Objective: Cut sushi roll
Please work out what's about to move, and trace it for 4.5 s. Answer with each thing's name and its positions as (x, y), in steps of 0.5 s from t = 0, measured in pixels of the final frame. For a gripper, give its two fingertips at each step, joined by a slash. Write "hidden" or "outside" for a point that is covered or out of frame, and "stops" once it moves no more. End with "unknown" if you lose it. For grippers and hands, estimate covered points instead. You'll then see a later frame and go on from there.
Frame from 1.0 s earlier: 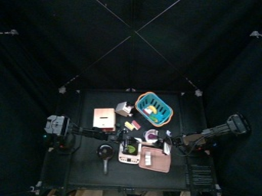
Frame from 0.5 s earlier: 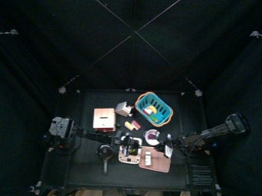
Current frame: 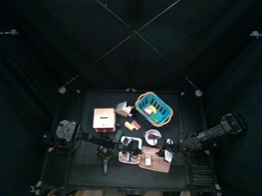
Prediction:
robot's right gripper: (159, 156)/(159, 154) (158, 157)/(159, 154) (158, 157)/(159, 154) (158, 156)/(159, 153) (159, 156)/(159, 153) (158, 157)/(159, 154) (158, 156)/(158, 153) (157, 152)/(157, 149) (156, 151)/(156, 149) (156, 156)/(156, 153)

